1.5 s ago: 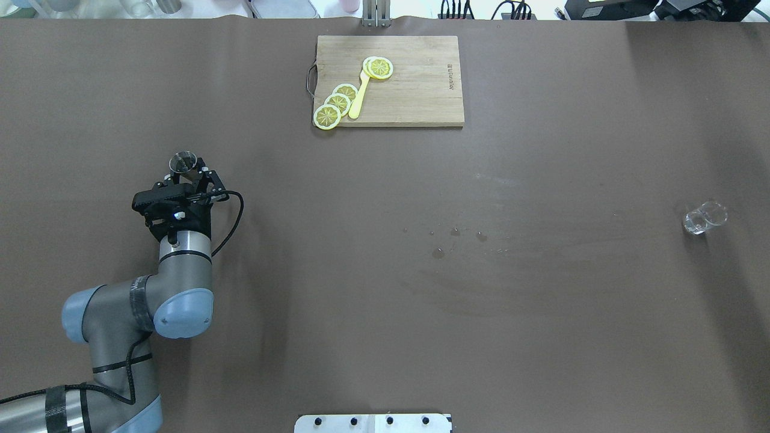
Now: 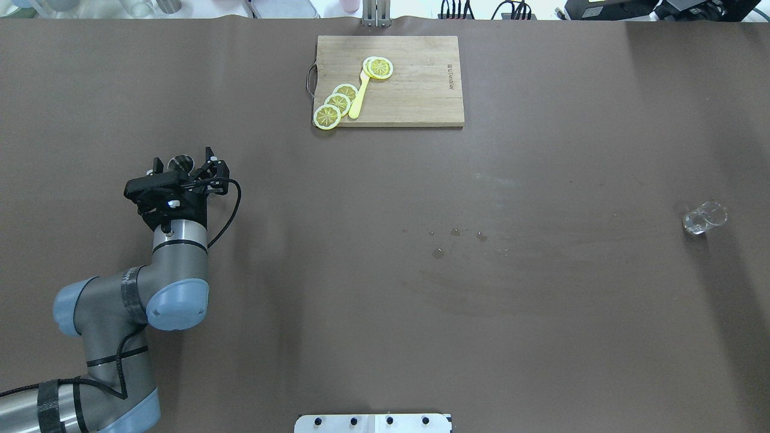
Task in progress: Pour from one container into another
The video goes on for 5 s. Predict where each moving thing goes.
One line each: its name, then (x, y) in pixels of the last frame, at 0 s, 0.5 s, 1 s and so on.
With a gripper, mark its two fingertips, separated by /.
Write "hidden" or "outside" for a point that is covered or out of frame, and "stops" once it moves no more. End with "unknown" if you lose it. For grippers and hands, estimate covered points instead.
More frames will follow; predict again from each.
robot's left gripper: (162, 160)/(209, 151) (149, 134)/(199, 126) (156, 99)/(210, 98) (167, 54)/(223, 68) (142, 23)/(199, 48) outside/(140, 1) outside outside/(16, 18) outside outside outside

